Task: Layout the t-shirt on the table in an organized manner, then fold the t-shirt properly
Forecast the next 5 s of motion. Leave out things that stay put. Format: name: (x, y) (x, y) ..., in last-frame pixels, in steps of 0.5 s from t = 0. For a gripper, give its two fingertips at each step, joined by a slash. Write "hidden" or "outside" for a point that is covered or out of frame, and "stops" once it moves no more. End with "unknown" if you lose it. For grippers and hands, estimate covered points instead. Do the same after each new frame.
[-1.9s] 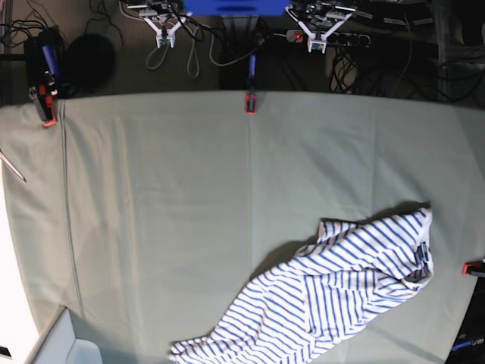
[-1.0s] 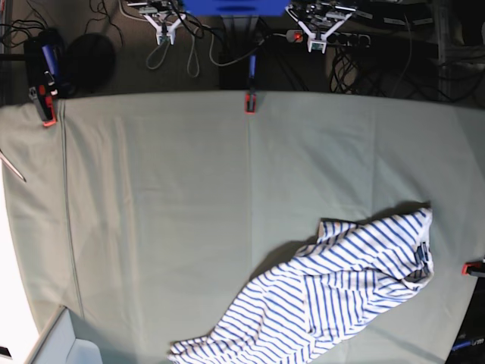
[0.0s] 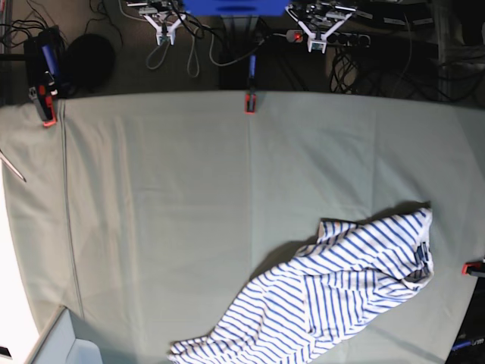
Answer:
robot's left gripper: (311, 14)/(311, 14) (311, 14)/(311, 14) (317, 14)/(317, 14) (320, 8)/(319, 8) (320, 1)/(320, 1) (347, 31)/(346, 31) (394, 114)/(394, 114) (425, 189)/(403, 199) (417, 196)/(397, 210) (435, 206)/(418, 224) (421, 210)/(419, 212)
robot's right gripper: (177, 5)/(175, 5) outside outside outside outside (153, 10)/(151, 10) (133, 77)/(131, 77) (161, 129)/(144, 134) (161, 140)/(141, 145) (161, 142)/(142, 146) (161, 147)/(142, 151)

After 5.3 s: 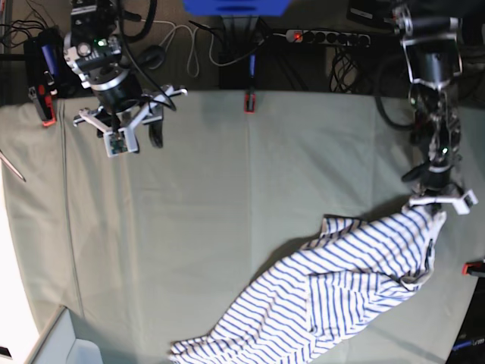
blue and white striped t-shirt: (322, 293) (347, 247) (349, 243) (349, 243) (349, 243) (349, 243) (354, 246) (364, 252) (360, 248) stops
robot's left gripper: (433, 209)/(432, 210) (472, 131)/(471, 132) (481, 110)/(473, 129) (401, 206)/(384, 222) (377, 196)/(360, 211) (381, 220)/(381, 220) (445, 310)/(445, 310) outside (474, 305)/(463, 320) outside (482, 175)/(469, 188)
robot's right gripper: (162, 142)/(143, 147) (165, 149)/(145, 153) (202, 163)/(182, 170) (195, 160)/(175, 168) (189, 159)/(170, 167) (189, 159)/(170, 167) (189, 148)/(170, 155) (189, 145)/(171, 152) (191, 141)/(173, 148) (209, 137)/(190, 143) (208, 135)/(190, 142)

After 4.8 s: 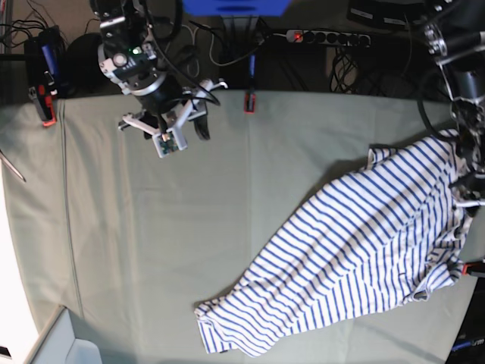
blue and white striped t-shirt: (359, 247) (359, 247) (359, 247) (359, 247) (359, 247) (349, 252) (299, 275) (249, 297) (227, 296) (212, 278) (212, 277)
robot's left gripper: (482, 199)/(470, 212) outside/(474, 174) (468, 180)/(454, 191) (464, 176)/(451, 187) (465, 177)/(454, 185) (463, 193)/(462, 194) (382, 291)/(380, 292) (165, 339)/(163, 338) (127, 352)/(125, 351) (146, 342)/(115, 330) (389, 259)/(364, 265)
robot's right gripper: (208, 135)/(190, 142) (208, 135)/(190, 142) (208, 135)/(190, 142) (207, 136)/(189, 143) (207, 137)/(188, 144) (203, 136)/(184, 143) (174, 141)/(155, 147) (112, 138)/(94, 139) (109, 126)/(91, 127) (119, 120)/(101, 121) (157, 209)/(131, 212)

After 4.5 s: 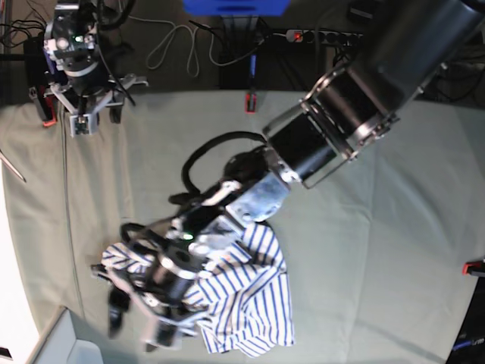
blue and white striped t-shirt: (212, 278) (212, 277) (211, 277) (211, 276) (186, 271) (152, 243) (153, 238) stops
robot's left gripper: (146, 342)/(115, 330) (389, 259)/(364, 265) (443, 185)/(422, 195) (453, 173)/(432, 184) (423, 220)/(399, 229) (322, 251)/(296, 256) (280, 268)/(255, 271) (257, 261)/(236, 263) (271, 277)/(271, 277) (291, 266)/(247, 269) (276, 251)/(258, 252)
robot's right gripper: (119, 120)/(101, 121) (157, 209)/(131, 212) (184, 254)/(161, 262) (171, 254)/(169, 255) (75, 237)/(73, 237) (43, 184)/(41, 184) (60, 171)/(58, 171) (72, 161)/(70, 161) stops

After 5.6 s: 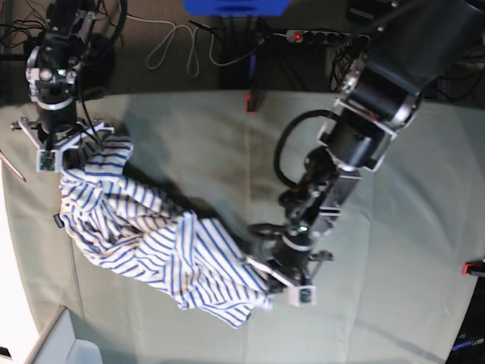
blue and white striped t-shirt: (155, 235) (199, 240) (202, 247) (202, 250) (208, 250) (216, 248) (224, 245) (233, 255) (243, 274) (253, 293) (220, 344)
robot's left gripper: (275, 286)/(273, 286) (319, 338)/(317, 338) (286, 362)/(279, 362) (333, 335)/(298, 342) (286, 241)/(254, 247) (280, 227)/(254, 232) (283, 238)/(281, 238) (430, 202)/(429, 203) (444, 164)/(443, 164) (416, 306)/(414, 306) outside
robot's right gripper: (71, 167)/(69, 167) (69, 193)/(66, 193) (69, 199)/(66, 199) (65, 210)/(62, 210) (71, 205)/(68, 205) (70, 204)/(68, 203) (73, 200)/(70, 200) (132, 188)/(129, 188) (164, 174)/(161, 174) (114, 300)/(111, 301) outside

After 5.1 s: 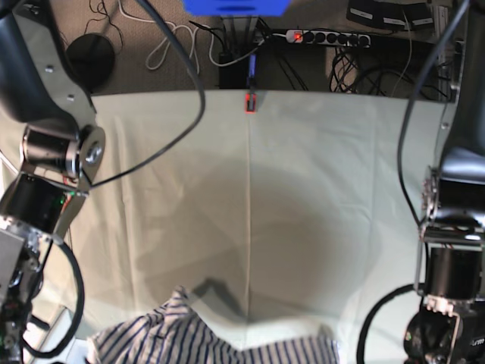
blue and white striped t-shirt: (212, 355) (254, 318) (261, 243) (264, 226) (264, 226) (263, 226) (261, 227) stops
robot's left gripper: outside (407, 330)/(405, 331) (407, 185)/(406, 185) (423, 153)/(395, 169) (476, 150)/(453, 174) (429, 176)/(403, 195) (401, 219)/(369, 232) (411, 201)/(380, 215) (374, 220)/(363, 224) (367, 235)/(365, 236) (397, 218)/(374, 230)
robot's right gripper: outside (121, 283)/(118, 284) (158, 165)/(153, 165) (154, 124)/(136, 125) (161, 163)/(137, 164) (160, 159)/(136, 161) (159, 158)/(135, 160) (162, 154)/(138, 157) (159, 150)/(135, 152) (161, 150)/(137, 153) (161, 155)/(137, 157)

